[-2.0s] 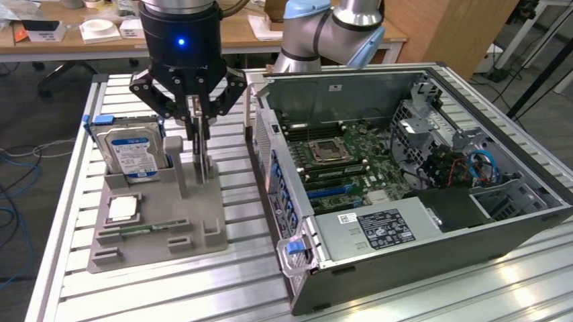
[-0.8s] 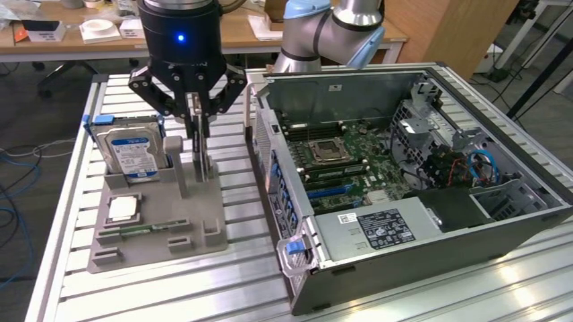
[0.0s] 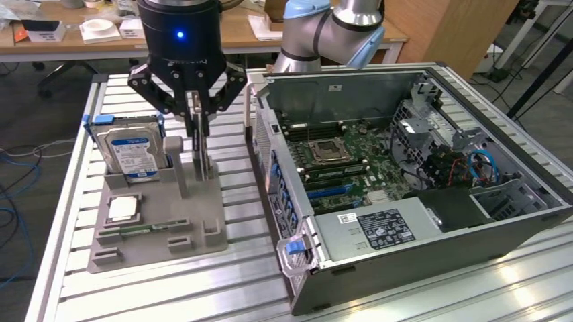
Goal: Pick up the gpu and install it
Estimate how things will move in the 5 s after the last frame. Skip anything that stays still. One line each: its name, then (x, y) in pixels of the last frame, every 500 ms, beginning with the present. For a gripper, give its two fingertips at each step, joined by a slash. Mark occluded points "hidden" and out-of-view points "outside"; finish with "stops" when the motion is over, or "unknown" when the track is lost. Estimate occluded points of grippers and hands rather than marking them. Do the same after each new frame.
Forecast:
slim graphics card: (199, 137) (198, 136) (198, 135) (198, 134) (198, 132) (198, 131) (197, 130) (197, 129) (196, 127) stops
gripper: (204, 133)/(192, 133) (204, 131)/(192, 132) (204, 130)/(192, 131) (204, 129)/(191, 130) (204, 128)/(191, 129) (203, 127)/(191, 128) (203, 126)/(191, 127) (203, 125)/(191, 125) stops

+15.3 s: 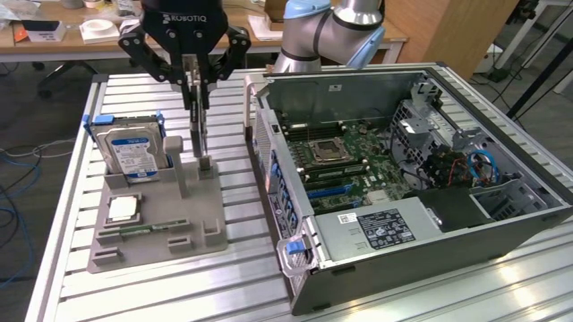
slim graphics card: (196, 108) (198, 108) (201, 108) (203, 107) (205, 107) (207, 107) (209, 107) (211, 107) (213, 107) stops
gripper: (203, 106)/(190, 106) (205, 106)/(192, 106) (207, 105)/(194, 106) (210, 105)/(197, 106) (212, 105)/(199, 106) (214, 105)/(201, 105) (216, 105)/(203, 105) (217, 105)/(204, 105) (219, 104)/(206, 105) stops

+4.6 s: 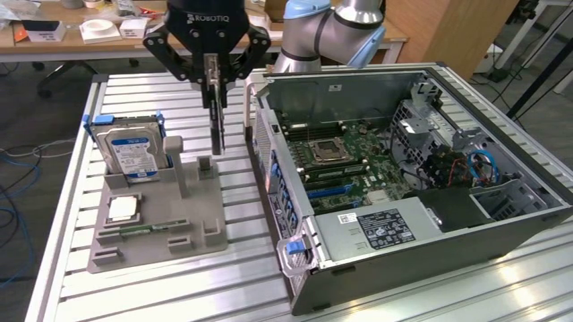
slim graphics card: (215, 106) (217, 106) (219, 106) (221, 106) (223, 106) (225, 106) (227, 106) (229, 106) (231, 106) (233, 106) (235, 106)
gripper: (221, 104)/(208, 105) (223, 104)/(210, 105) (225, 104)/(212, 104) (226, 104)/(214, 104) (228, 104)/(215, 104) (230, 104)/(217, 104) (231, 103)/(219, 104) (233, 103)/(221, 104) (235, 103)/(222, 104) (236, 103)/(224, 103) (241, 103)/(228, 103)

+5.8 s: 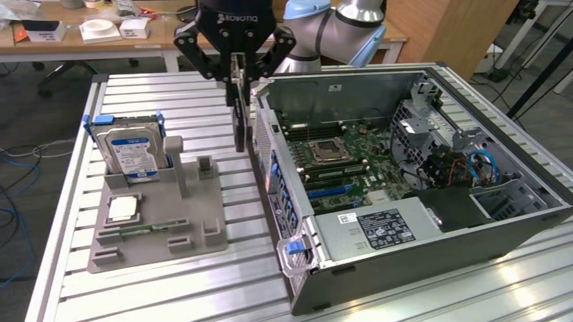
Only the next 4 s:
slim graphics card: (239, 106) (242, 106) (244, 105) (245, 105) (247, 105) (249, 105) (252, 105) stops
gripper: (243, 102)/(231, 103) (245, 102)/(233, 103) (247, 102)/(234, 103) (249, 102)/(236, 102) (250, 102)/(238, 102) (252, 102)/(240, 102) (254, 102)/(242, 102) stops

